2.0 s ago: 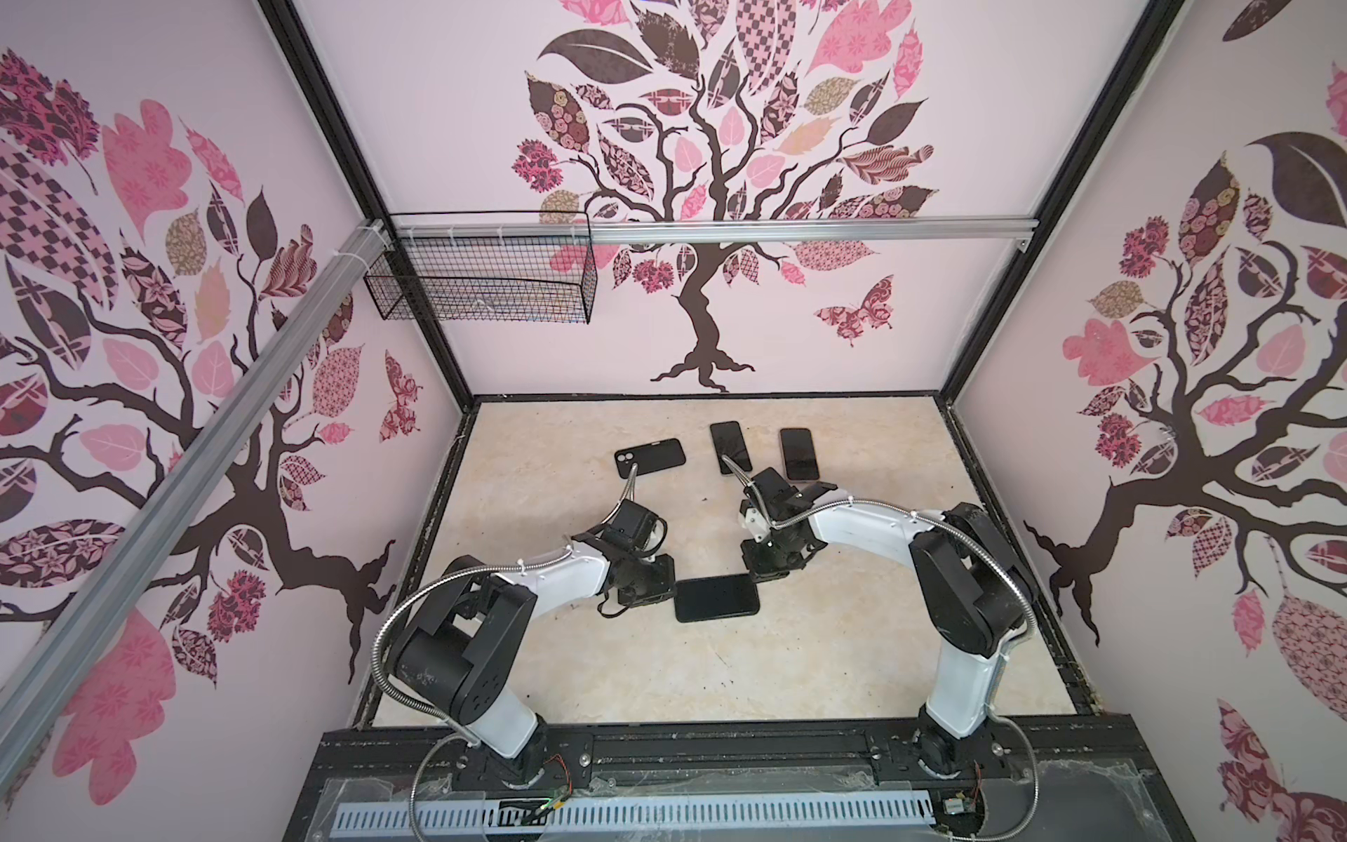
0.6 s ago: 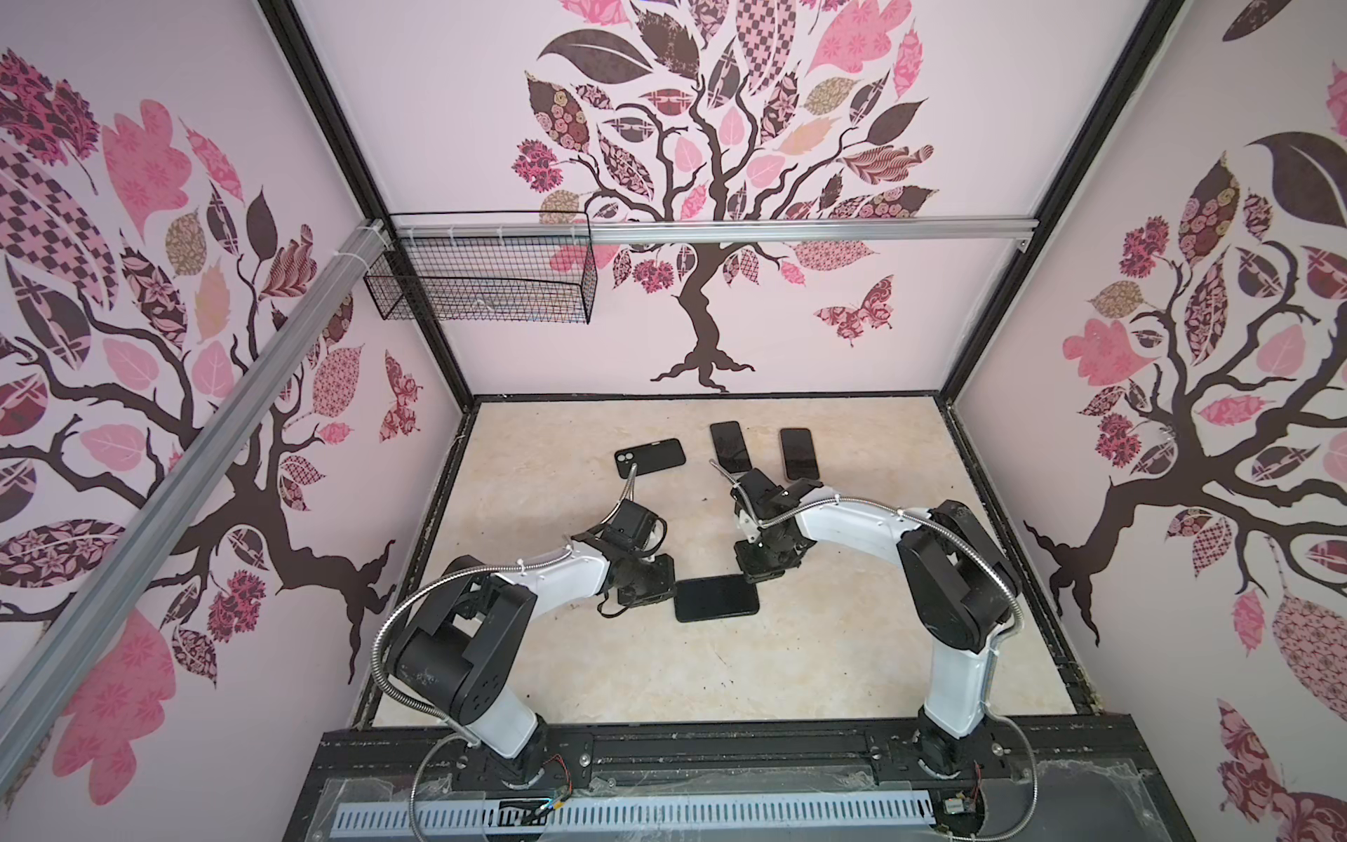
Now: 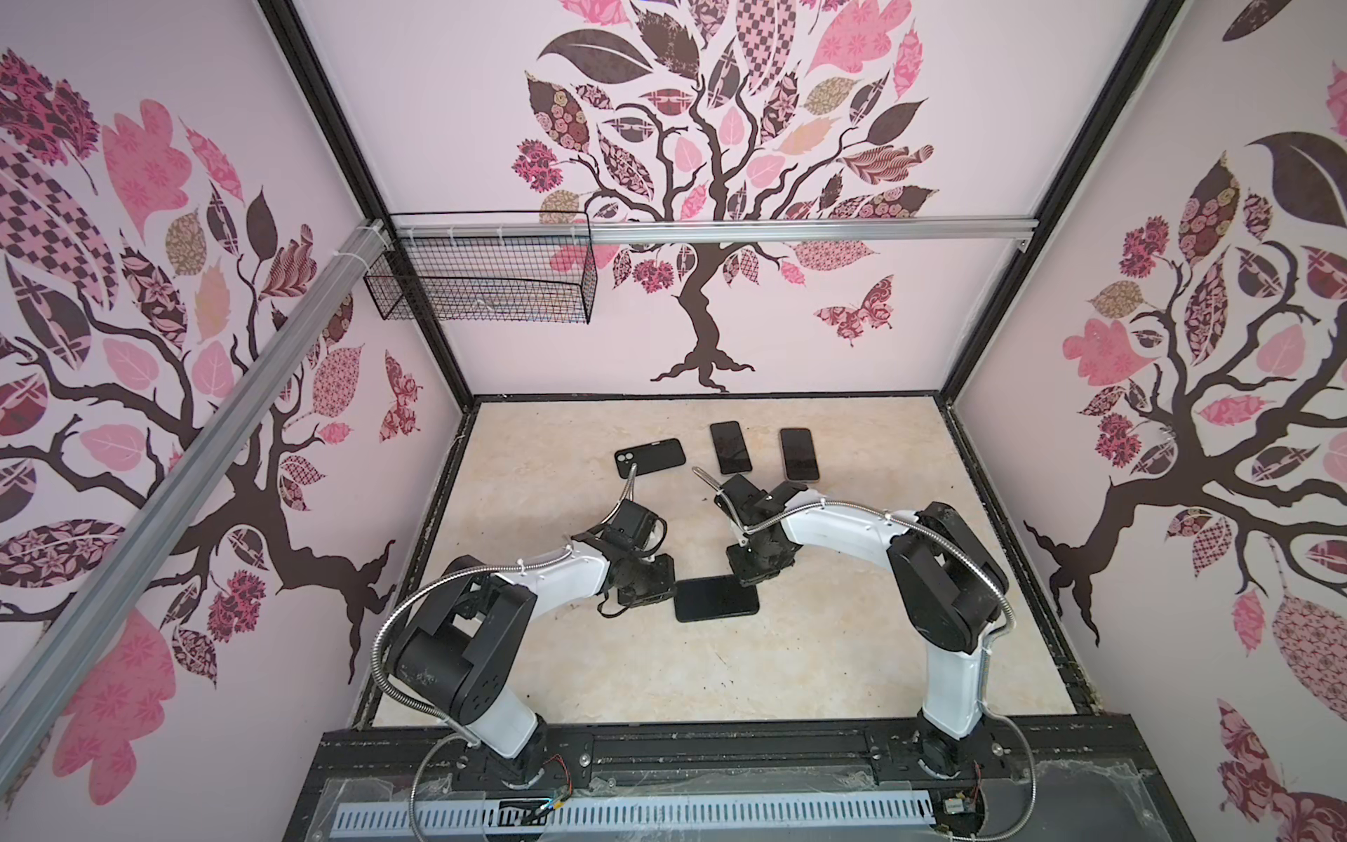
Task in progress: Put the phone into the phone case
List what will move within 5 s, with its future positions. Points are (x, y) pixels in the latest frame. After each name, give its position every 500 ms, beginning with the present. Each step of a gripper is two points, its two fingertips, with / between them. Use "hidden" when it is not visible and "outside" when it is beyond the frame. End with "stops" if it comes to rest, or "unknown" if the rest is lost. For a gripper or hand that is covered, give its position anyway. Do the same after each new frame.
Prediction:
right gripper: (741, 579)/(747, 583) (686, 564)/(692, 570) (724, 576)/(731, 582) (747, 586)/(754, 592) (749, 591)/(756, 597) (752, 593)/(758, 599) (754, 592)/(760, 598) (753, 592)/(759, 597) (749, 592)/(755, 596) (745, 593)/(752, 598) (736, 603)/(742, 607)

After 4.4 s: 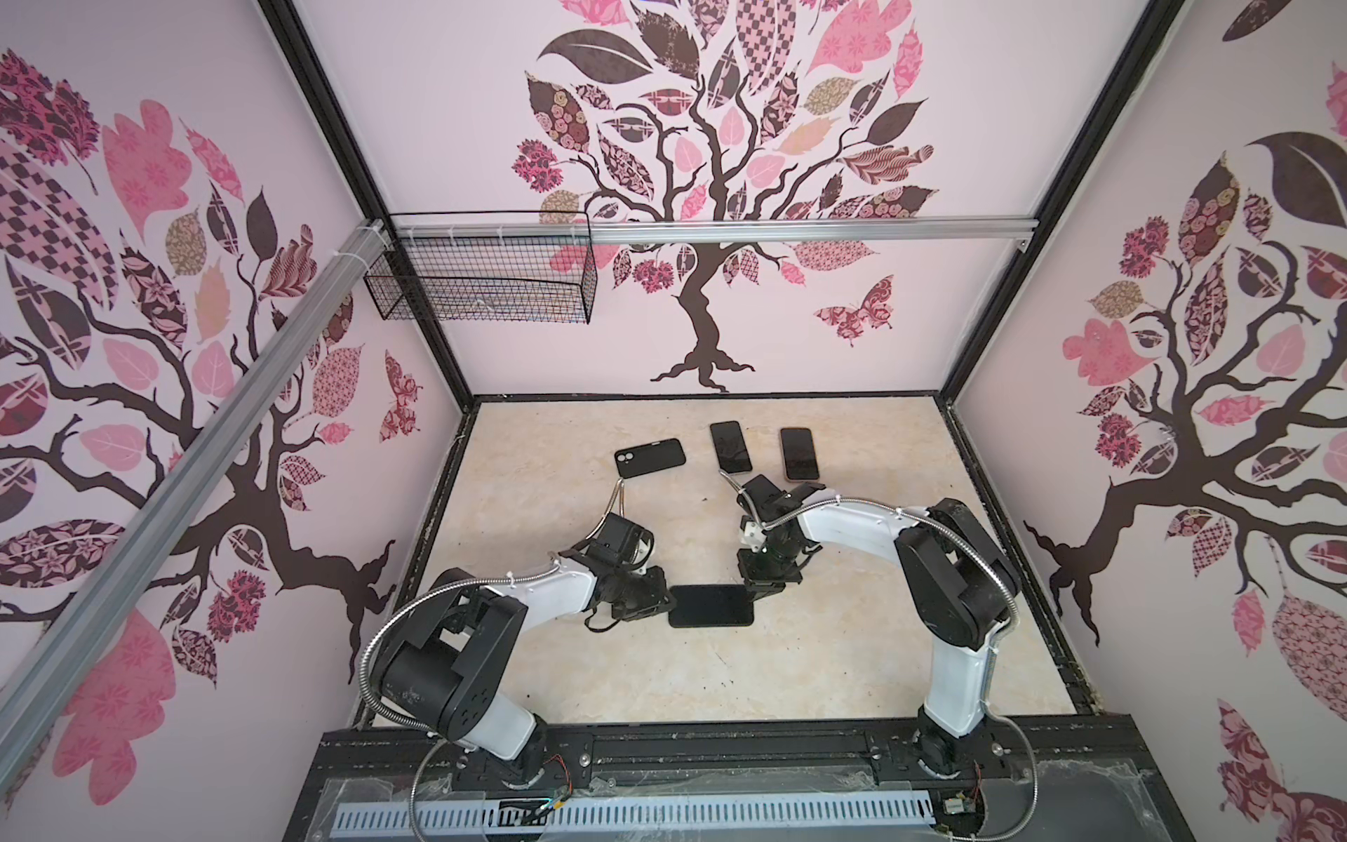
black phone in case: (711, 604) (711, 604) (711, 604) (711, 605) (711, 606) (710, 602) (721, 565) (756, 509) (808, 465) (842, 438) (843, 441)
left gripper: (671, 602)/(669, 608) (667, 601)/(665, 607) (655, 596)/(655, 605) (630, 587)/(635, 603) (606, 578)/(614, 601) (593, 575)/(604, 601) (589, 577)/(600, 604) (588, 578)/(599, 606) (591, 576)/(601, 606) (598, 574)/(605, 606) (607, 573)/(611, 606)
right gripper: (747, 592)/(754, 596) (738, 601)/(744, 605) (732, 604)/(737, 613) (731, 597)/(733, 621) (731, 590)/(730, 628) (727, 584)/(723, 625) (738, 550)/(723, 584) (773, 502)/(746, 522) (824, 464)/(791, 470) (859, 440)/(825, 442) (860, 444)/(825, 444)

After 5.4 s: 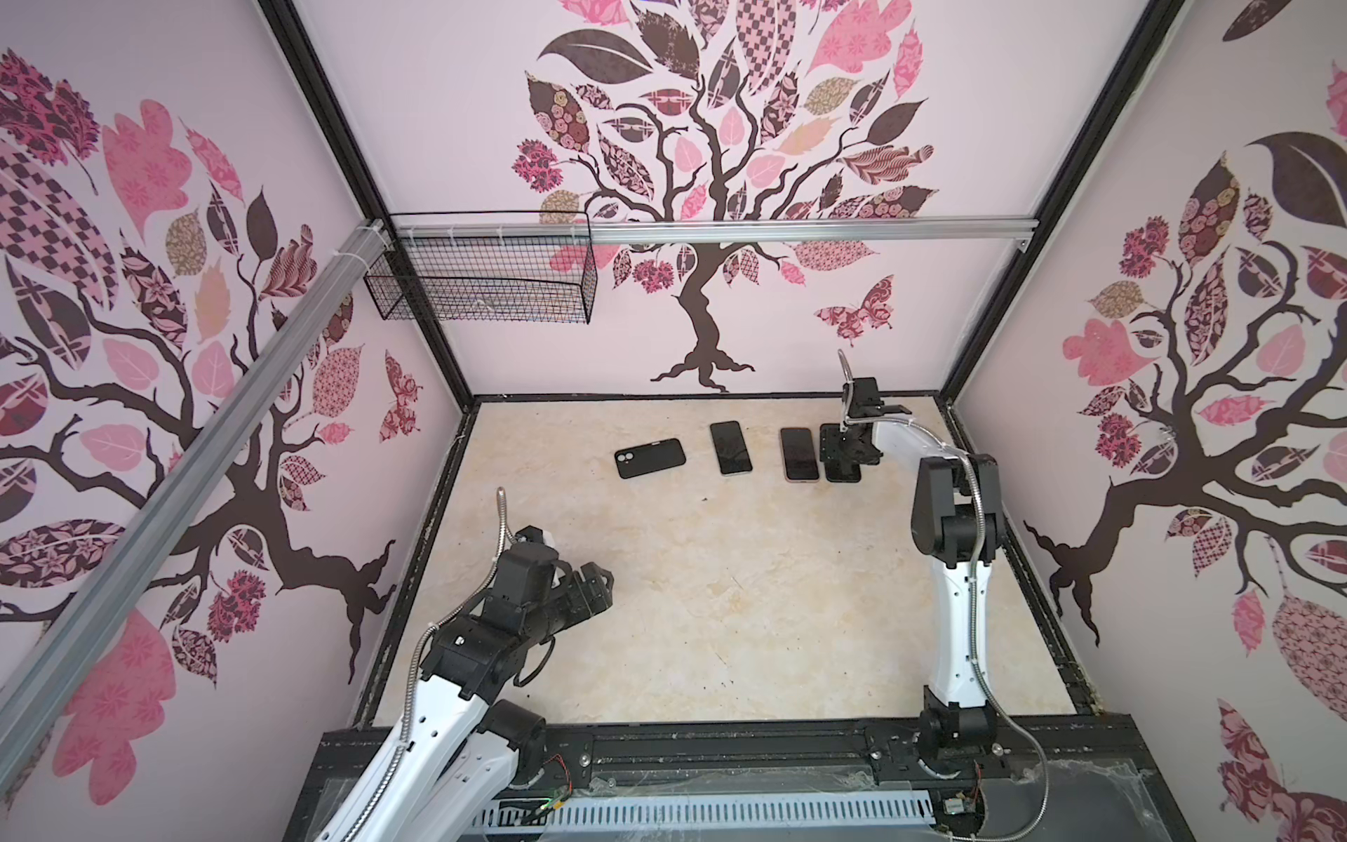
empty black phone case: (650, 457) (650, 457) (650, 457) (650, 457) (650, 457) (650, 457) (650, 457) (650, 457) (646, 459) (641, 473) (660, 521)
left gripper: (608, 573)/(612, 606) (610, 573)/(615, 606) (610, 562)/(619, 596) (608, 530)/(623, 564) (611, 493)/(622, 520) (614, 456)/(621, 476) (621, 448)/(625, 465) (625, 453)/(627, 463) (621, 457)/(623, 467) (617, 469)/(620, 480) (635, 515)/(636, 526)
right gripper: (859, 453)/(823, 453) (861, 453)/(823, 453) (863, 448)/(821, 448) (852, 417)/(838, 440) (836, 458)/(837, 486) (820, 499)/(836, 532) (817, 505)/(836, 541) stops

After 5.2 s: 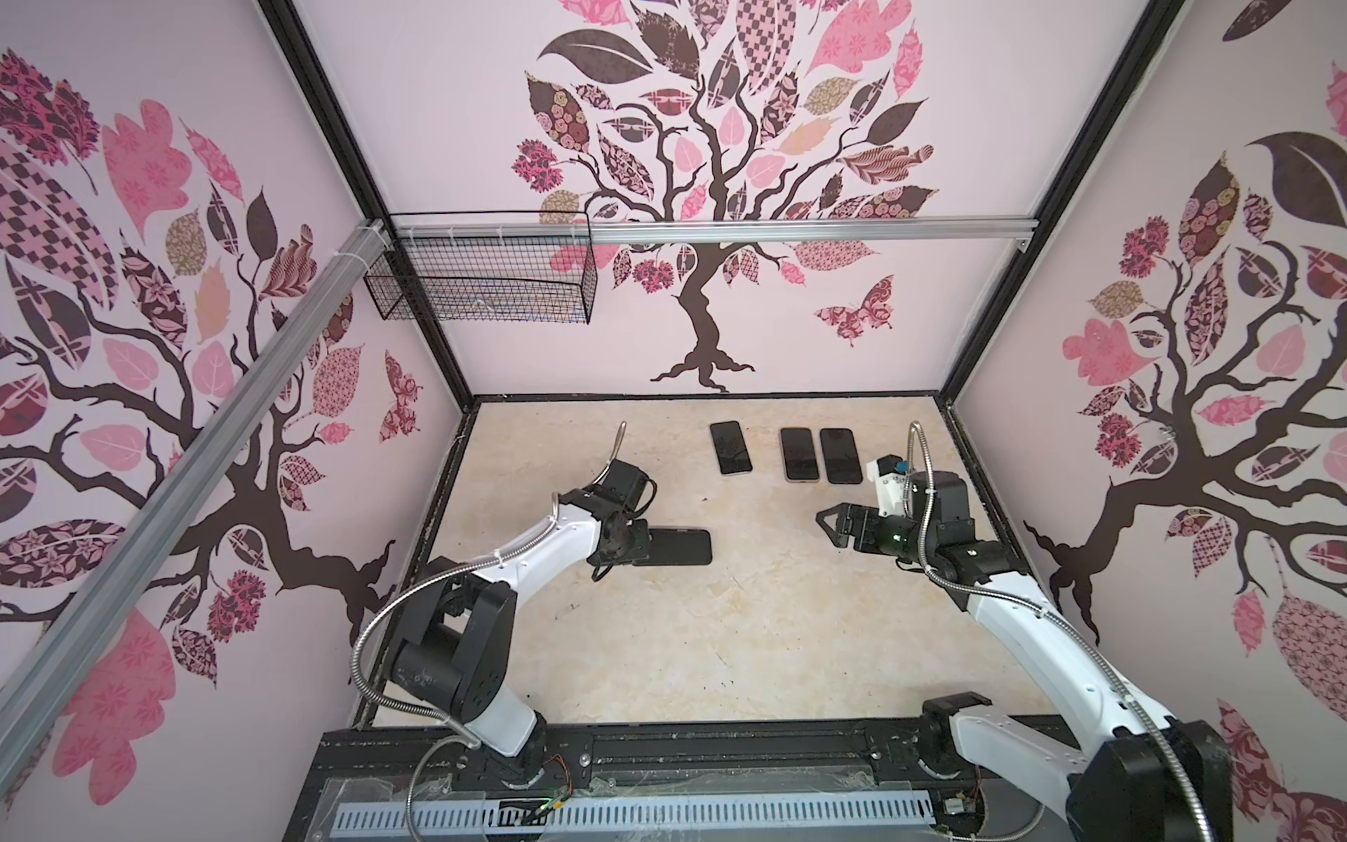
empty black phone case: (671, 547) (686, 596) (693, 601) (697, 603) stops
left gripper: (646, 541)/(646, 552) (659, 594)/(659, 604) (660, 591)/(660, 608) (652, 583)/(653, 608) (645, 575)/(646, 608) (638, 578)/(640, 615) (631, 585)/(633, 625) stops
right gripper: (817, 514)/(836, 545) (815, 516)/(836, 545) (803, 505)/(820, 534) (784, 489)/(796, 518) (764, 473)/(772, 502) (748, 452)/(753, 481) (734, 432)/(739, 459) (721, 441)/(742, 456) (711, 448)/(744, 454) (712, 449)/(743, 453) (720, 462)/(747, 459)

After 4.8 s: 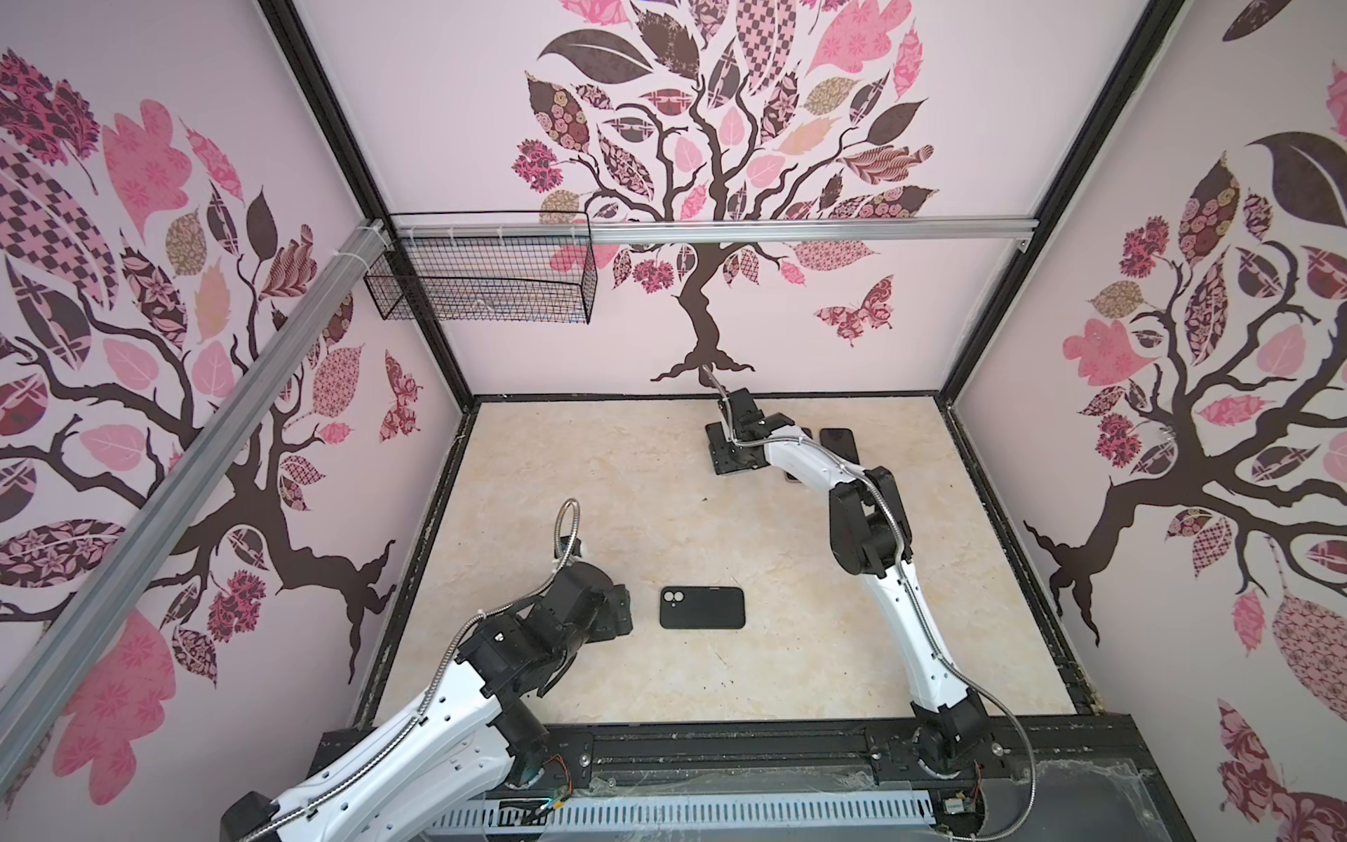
black smartphone: (728, 446) (737, 465) (738, 457) (737, 479) (721, 518) (711, 535) (711, 536) (711, 539) (712, 538) (710, 532) (692, 518)
left gripper: (627, 592)/(631, 629) (625, 585)/(629, 623) (636, 565)/(637, 599) (659, 533)/(652, 558) (676, 512)/(665, 529) (681, 512)/(673, 532) (686, 516)/(679, 530) (686, 518)/(681, 526) (684, 517)/(679, 525) (677, 513)/(673, 522) (655, 507)/(652, 520)
right gripper: (714, 450)/(743, 453) (728, 476)/(751, 467) (732, 476)/(754, 467) (732, 504)/(754, 493) (722, 552)/(746, 537) (716, 573)/(741, 554) (715, 575)/(741, 556) (714, 577)/(741, 557) (717, 577)/(746, 552) (727, 573)/(762, 537) (740, 555)/(771, 528)

